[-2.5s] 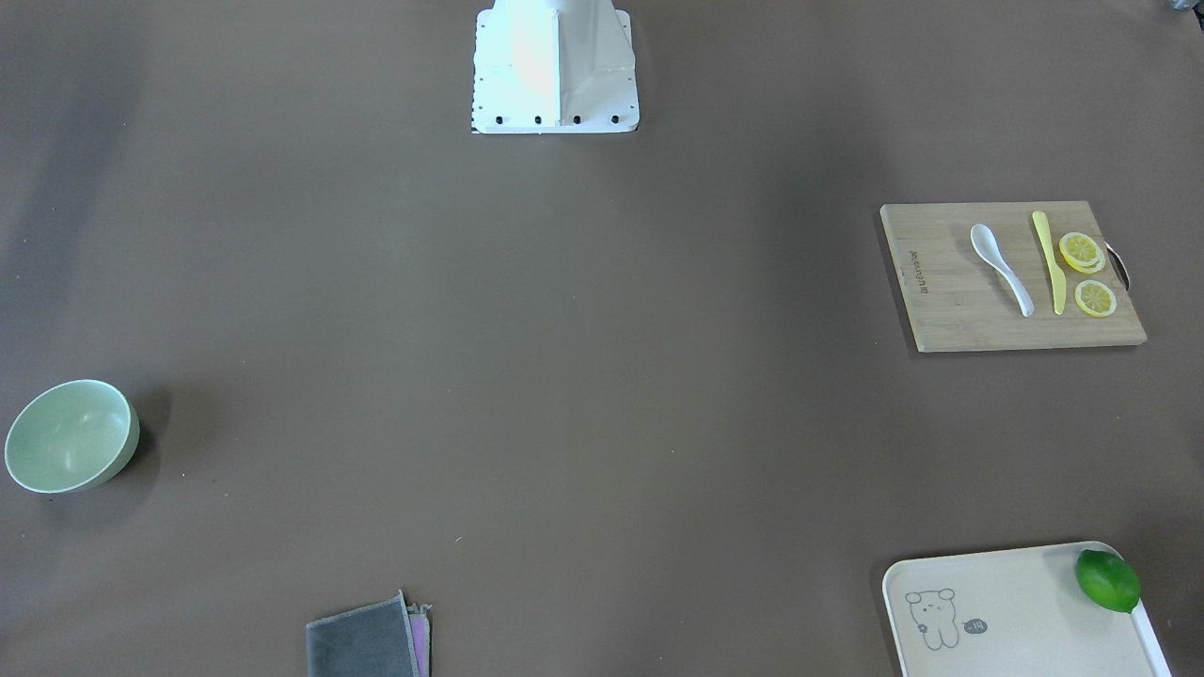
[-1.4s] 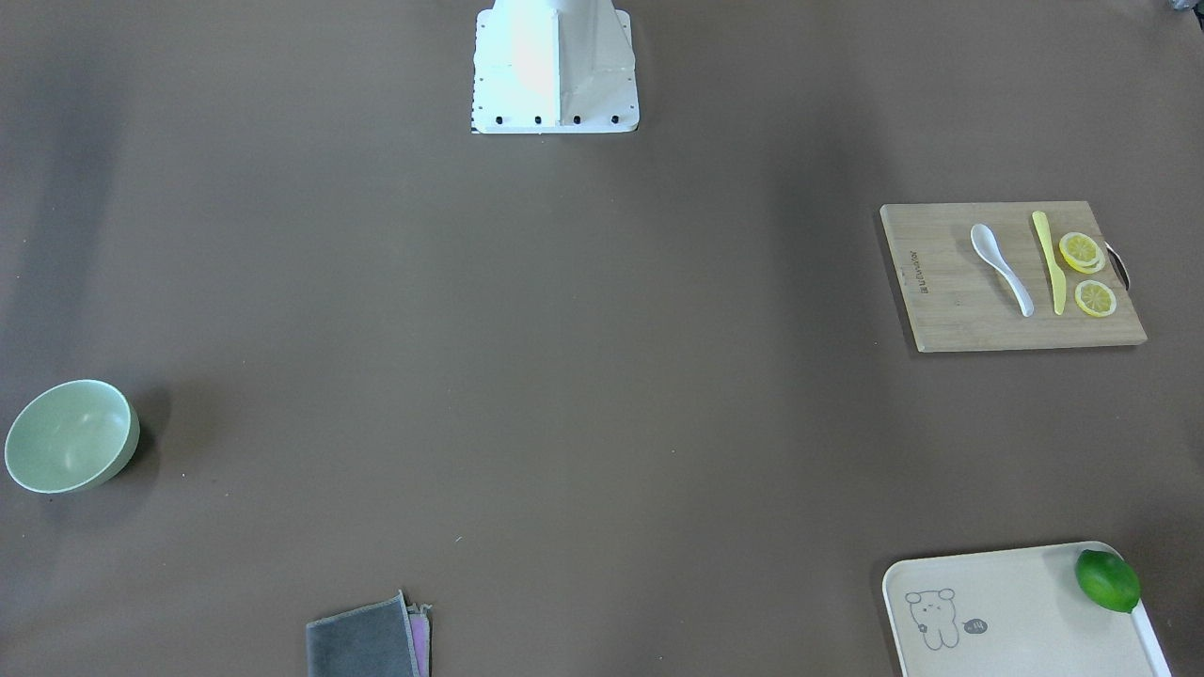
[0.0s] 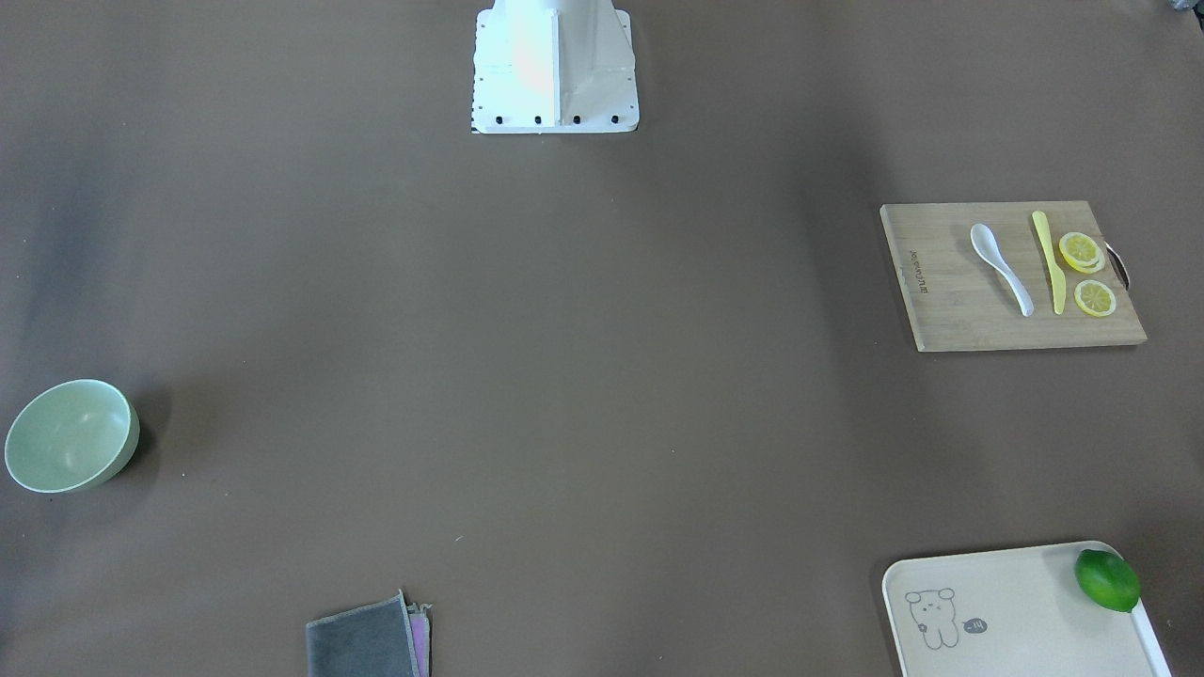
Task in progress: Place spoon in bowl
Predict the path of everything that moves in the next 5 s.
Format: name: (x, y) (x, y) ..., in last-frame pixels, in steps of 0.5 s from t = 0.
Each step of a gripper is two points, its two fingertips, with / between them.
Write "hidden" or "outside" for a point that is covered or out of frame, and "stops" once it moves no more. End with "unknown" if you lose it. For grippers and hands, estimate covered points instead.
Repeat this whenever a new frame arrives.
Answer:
pale green bowl: (72, 436) (72, 436) (80, 436) (178, 432) (357, 393) (498, 343) (536, 322) stops
robot's left gripper: outside outside outside outside outside outside outside outside/(1199, 169) outside/(1159, 190) (1096, 256)/(1043, 249) (1067, 278)/(1019, 281)
robot's right gripper: outside (45, 447)/outside (65, 447)/(29, 445) (128, 440)/(126, 440) (309, 396)/(306, 395) (478, 322)/(475, 321) (506, 305)/(503, 304) (514, 318)/(472, 306) (392, 330)/(317, 318) (140, 324)/(48, 328) outside

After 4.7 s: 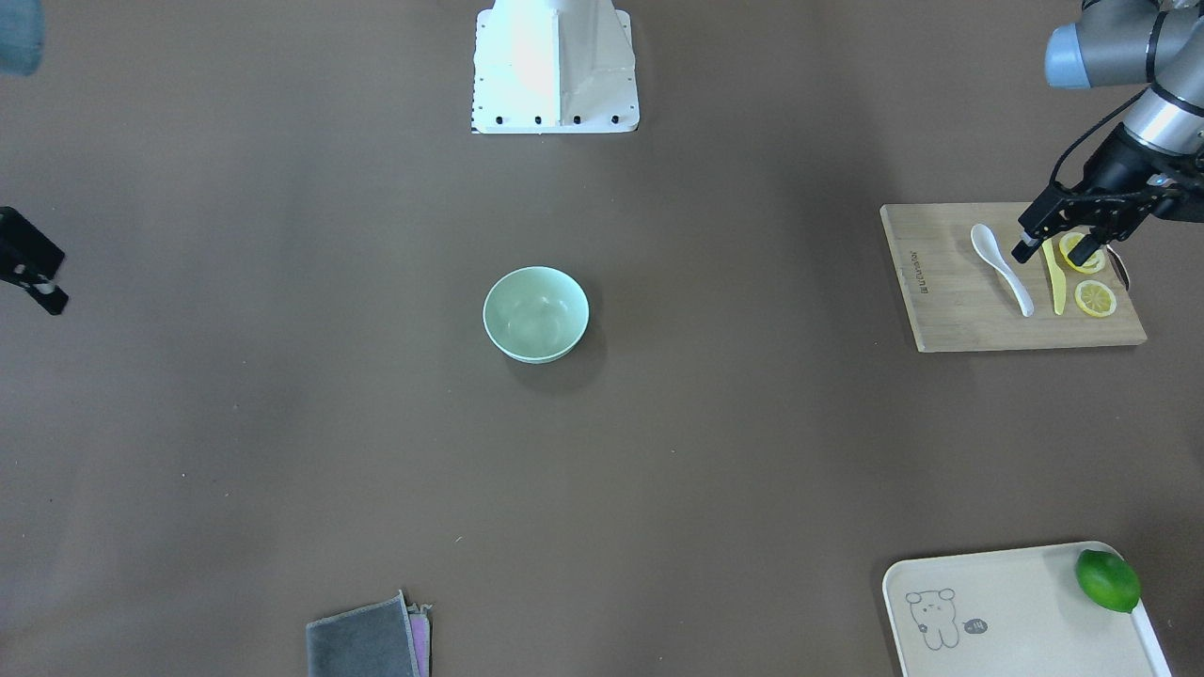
white spoon: (1001, 267) (1001, 267) (1001, 267) (1001, 267) (1000, 267) (990, 268) (876, 282) (741, 290) (597, 296) (562, 307) (558, 319)
robot's left gripper: (1071, 265)/(1018, 262) (1069, 282)/(1021, 286) (1052, 285)/(1010, 290) (1038, 286)/(1001, 290) (1024, 291)/(1008, 292) (1009, 293)/(1000, 293) (922, 310)/(914, 309) (678, 310)/(670, 310) (586, 318)/(577, 320) (565, 311)/(556, 313) (581, 291)/(535, 295)
robot's right gripper: (54, 306)/outside outside outside outside outside outside outside outside stops

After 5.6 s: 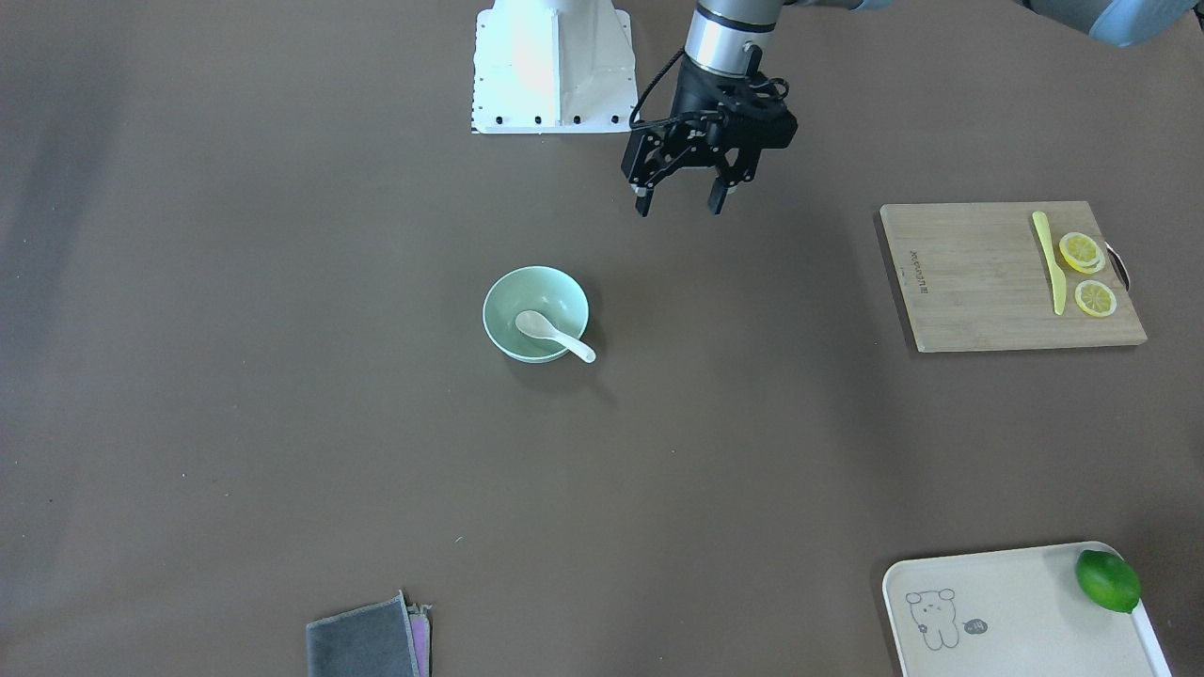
robot's left gripper: (710, 214)/(643, 215) (971, 135)/(879, 140) outside/(1131, 125) outside/(1187, 168) outside outside outside outside stops

